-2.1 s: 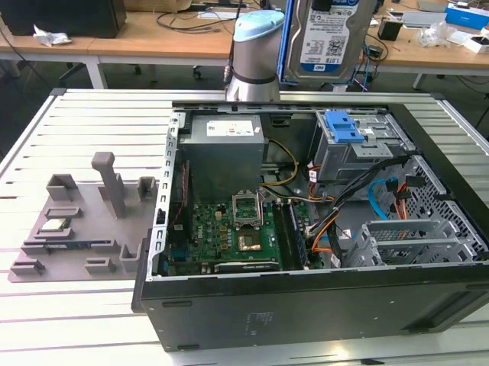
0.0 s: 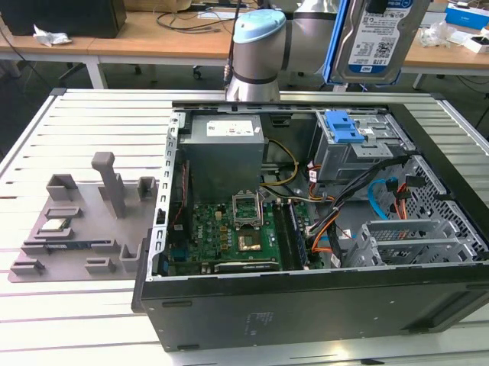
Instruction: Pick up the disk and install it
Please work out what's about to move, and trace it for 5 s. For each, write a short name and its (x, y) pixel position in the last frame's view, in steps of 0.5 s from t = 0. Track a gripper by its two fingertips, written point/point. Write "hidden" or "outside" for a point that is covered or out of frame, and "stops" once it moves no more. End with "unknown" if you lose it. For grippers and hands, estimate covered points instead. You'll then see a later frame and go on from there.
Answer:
hard disk in blue caddy: (377, 21) (379, 21) (381, 22) (385, 24) (390, 30) (394, 33) (396, 36) (402, 40) (410, 48) (414, 52) (418, 56)
black two-finger gripper: (375, 12)/(371, 4) (377, 13)/(372, 5) (379, 14)/(374, 5) (383, 17)/(378, 8) (389, 22)/(384, 13) (393, 26)/(388, 16) (396, 29)/(390, 19) (402, 35)/(396, 24) (410, 43)/(404, 32) (415, 47)/(408, 36) (419, 51)/(413, 40)

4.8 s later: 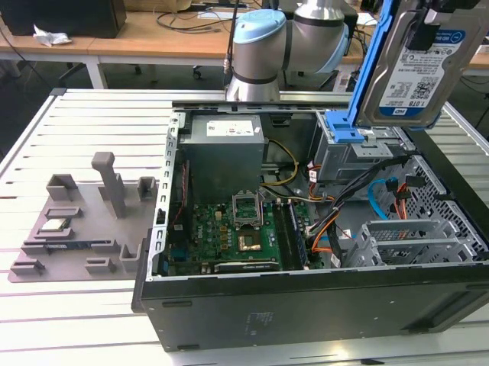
hard disk in blue caddy: (416, 54) (421, 58) (426, 62) (431, 68) (437, 74) (443, 80) (449, 86) (455, 91) (461, 98) (467, 105) (470, 109)
black two-finger gripper: (417, 49)/(411, 38) (422, 54)/(416, 43) (427, 58)/(421, 47) (433, 64)/(426, 52) (440, 70)/(433, 58) (447, 76)/(439, 64) (453, 83)/(446, 71) (459, 88)/(451, 76) (467, 97)/(458, 84) (474, 103)/(464, 90) (477, 108)/(468, 95)

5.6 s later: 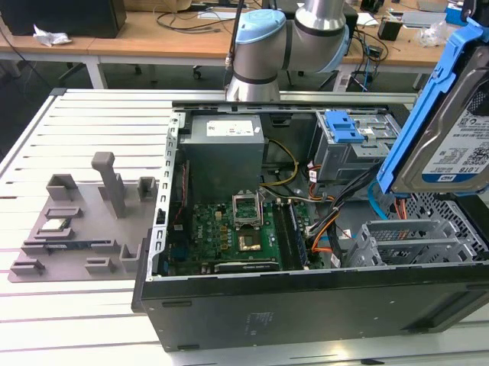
hard disk in blue caddy: (474, 114) (479, 113) (484, 111) (487, 110) (487, 111) (487, 111) (487, 112) (487, 115) (487, 117) (487, 119) (487, 121)
black two-finger gripper: (481, 114)/(472, 101) (484, 113)/(478, 99) (486, 111)/(483, 97) (487, 109)/(487, 95) (487, 110)/(487, 96) (487, 111)/(487, 97) (487, 112)/(487, 98) (487, 115)/(487, 101) (487, 117)/(487, 104) (487, 120)/(487, 106) (487, 122)/(487, 108)

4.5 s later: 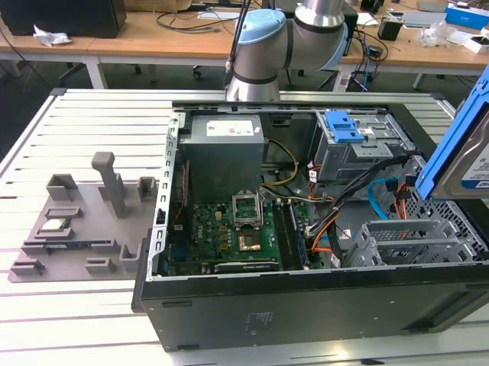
hard disk in blue caddy: (487, 119) (487, 121) (487, 124) (487, 126) (487, 130) (487, 136) (487, 137) (484, 143) (477, 151) (470, 159) (464, 164)
black two-finger gripper: (487, 120)/(487, 106) (487, 122)/(487, 108) (487, 124)/(487, 111) (487, 127)/(487, 113) (487, 132)/(487, 118) (487, 137)/(487, 124) (487, 139)/(487, 125) (487, 147)/(481, 133) (483, 156)/(473, 142) (476, 165)/(467, 151) (469, 169)/(460, 156)

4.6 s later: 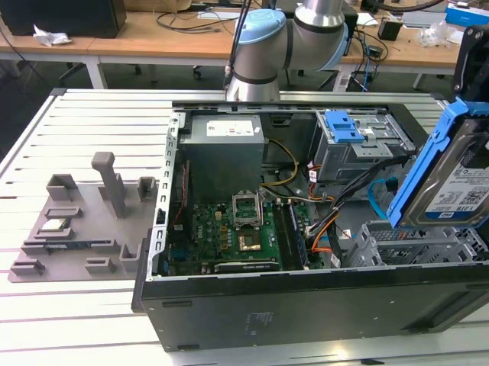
hard disk in blue caddy: (469, 160) (462, 165) (455, 169) (449, 174) (447, 175) (446, 177) (445, 178) (443, 180) (439, 184) (435, 188) (432, 192)
black two-finger gripper: (474, 166)/(465, 153) (467, 170)/(458, 157) (460, 174)/(452, 161) (452, 178)/(445, 165) (451, 179)/(443, 166) (450, 180)/(442, 167) (449, 181)/(441, 168) (447, 183)/(439, 170) (443, 187)/(436, 174) (439, 191)/(432, 178) (435, 195)/(428, 183)

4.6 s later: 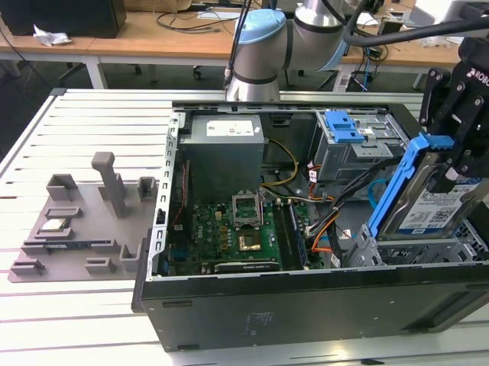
hard disk in blue caddy: (434, 188) (431, 193) (428, 197) (425, 202) (419, 210) (404, 237) (395, 252) stops
black two-finger gripper: (438, 191)/(431, 179) (435, 196)/(428, 184) (431, 200)/(425, 188) (428, 205)/(422, 192) (425, 209)/(418, 196) (424, 213)/(411, 194) (422, 214)/(408, 195) (421, 211)/(412, 199) (419, 209)/(415, 202) (425, 206)/(423, 203) (433, 202)/(431, 199)

